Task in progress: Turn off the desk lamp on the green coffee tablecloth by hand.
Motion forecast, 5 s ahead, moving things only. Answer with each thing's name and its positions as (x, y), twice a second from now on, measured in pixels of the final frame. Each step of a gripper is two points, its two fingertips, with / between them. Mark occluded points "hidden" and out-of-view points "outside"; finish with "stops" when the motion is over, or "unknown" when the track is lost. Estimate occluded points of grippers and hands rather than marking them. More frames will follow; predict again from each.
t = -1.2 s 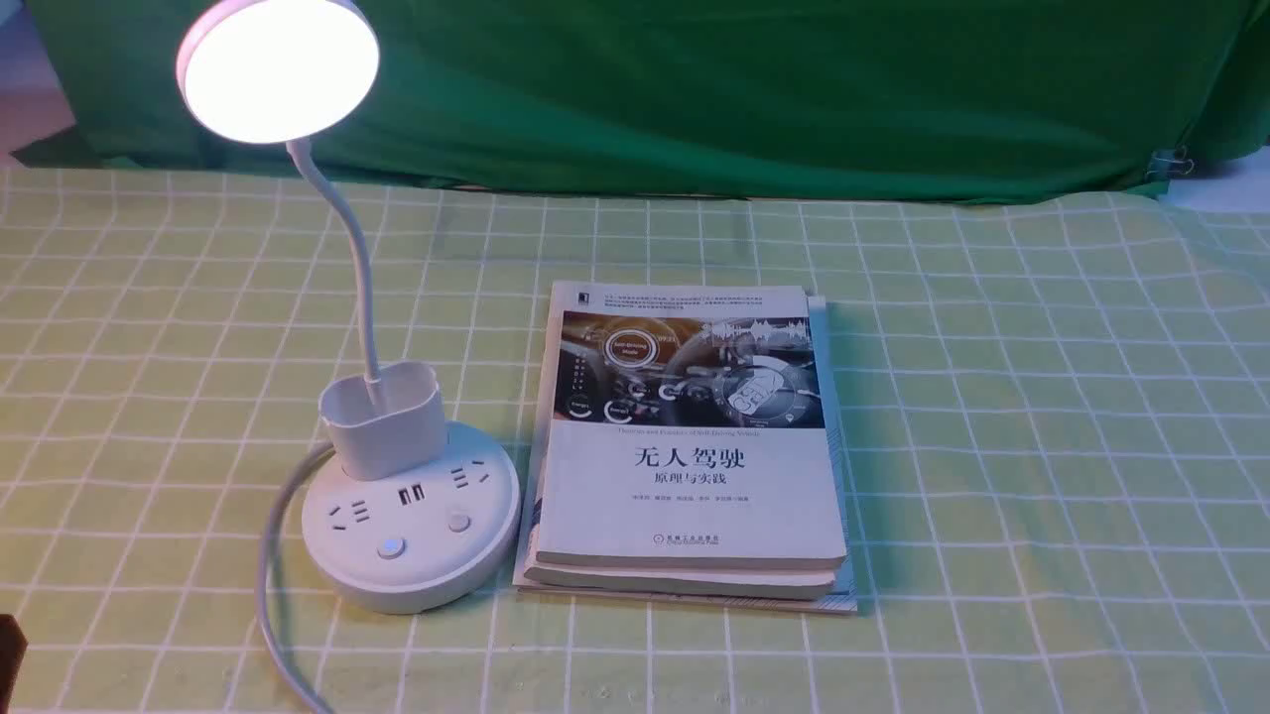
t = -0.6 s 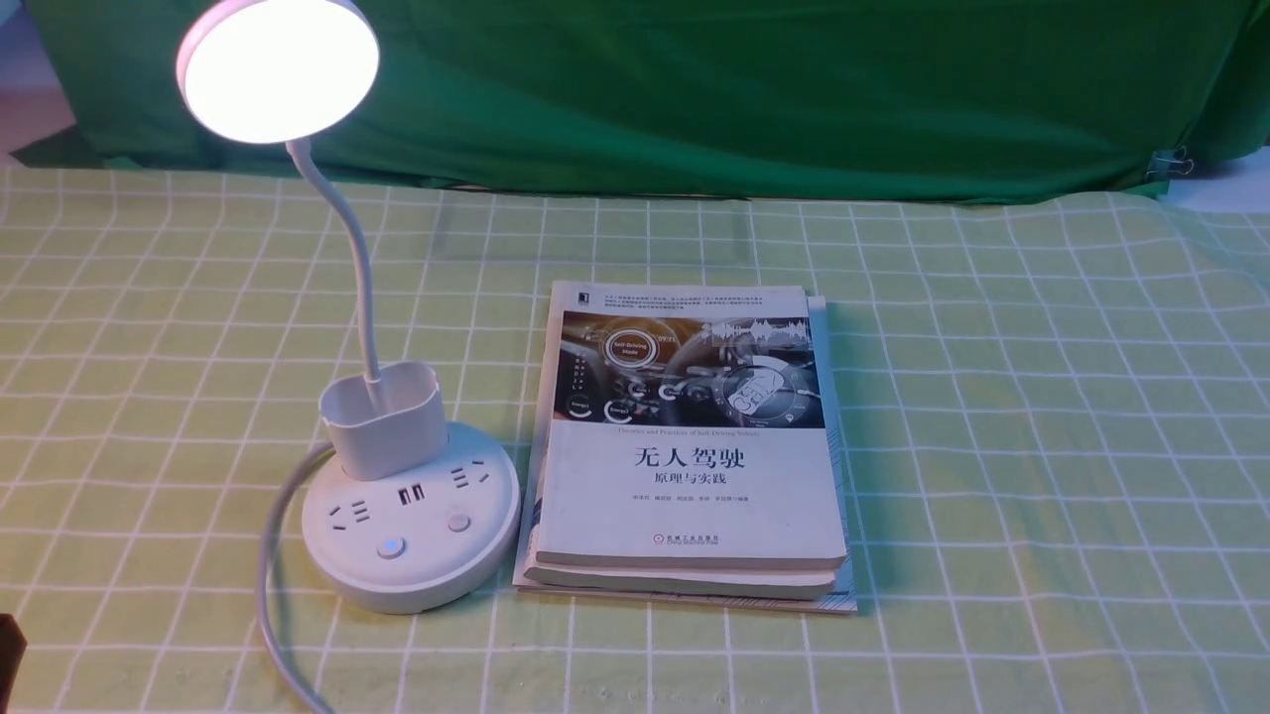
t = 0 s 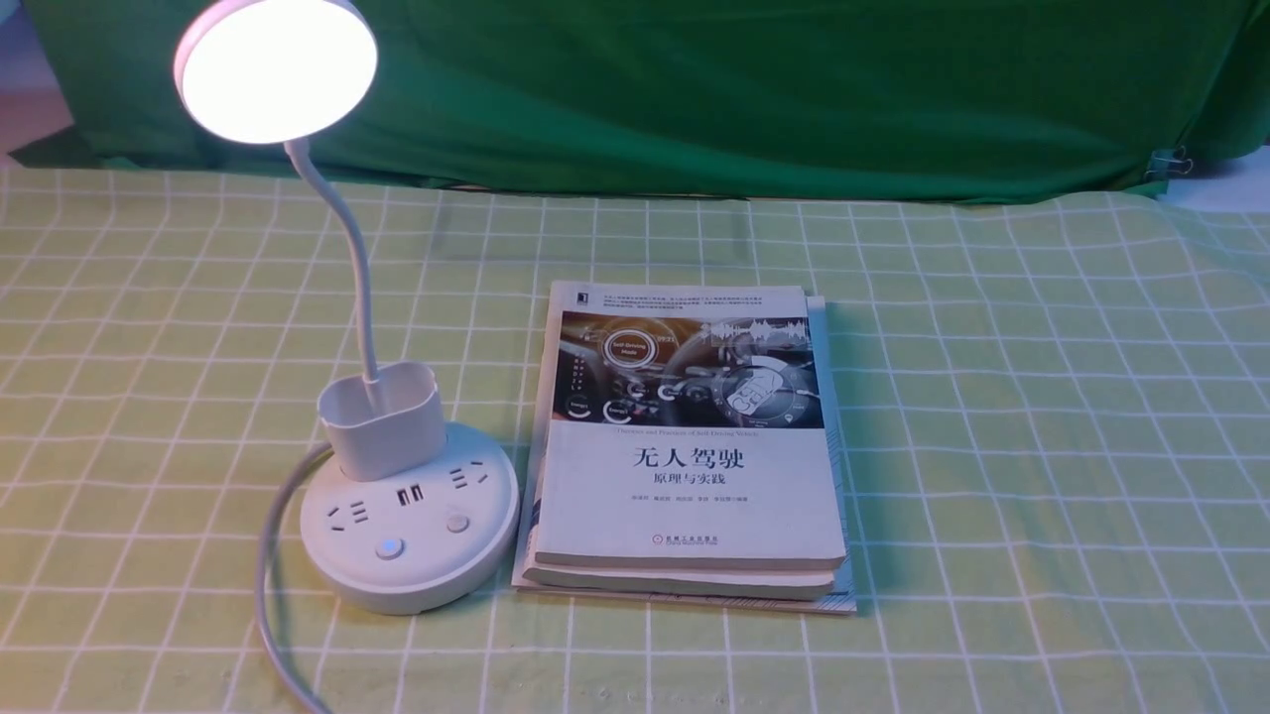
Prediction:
robot's left gripper: outside (94, 550)/(95, 550) (350, 653)/(351, 654) (422, 591)/(423, 592) (469, 506)/(470, 506) (463, 516)/(464, 516) (460, 519)/(461, 519) (446, 496)/(447, 496) (359, 518)/(360, 519) (314, 536)/(317, 537) (146, 472)/(147, 472)

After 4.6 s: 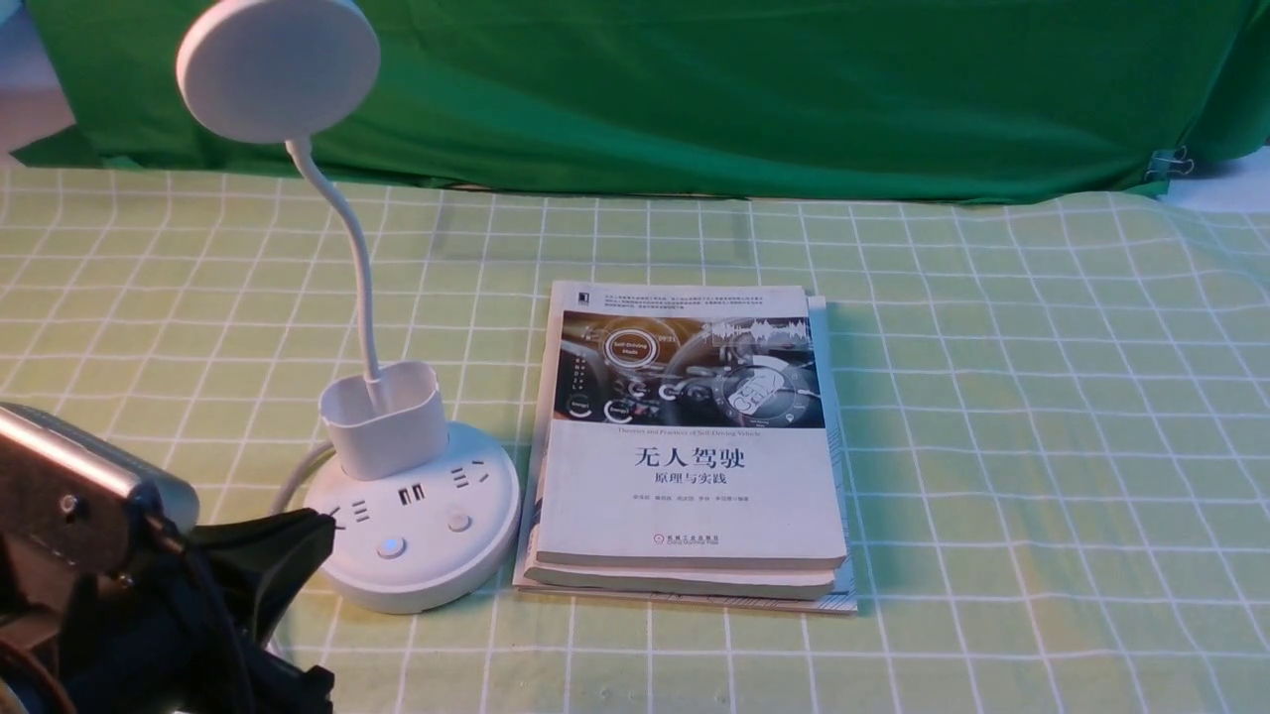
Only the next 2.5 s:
robot's left gripper: (313, 532)/(316, 534) (55, 491)/(56, 491) outside stops

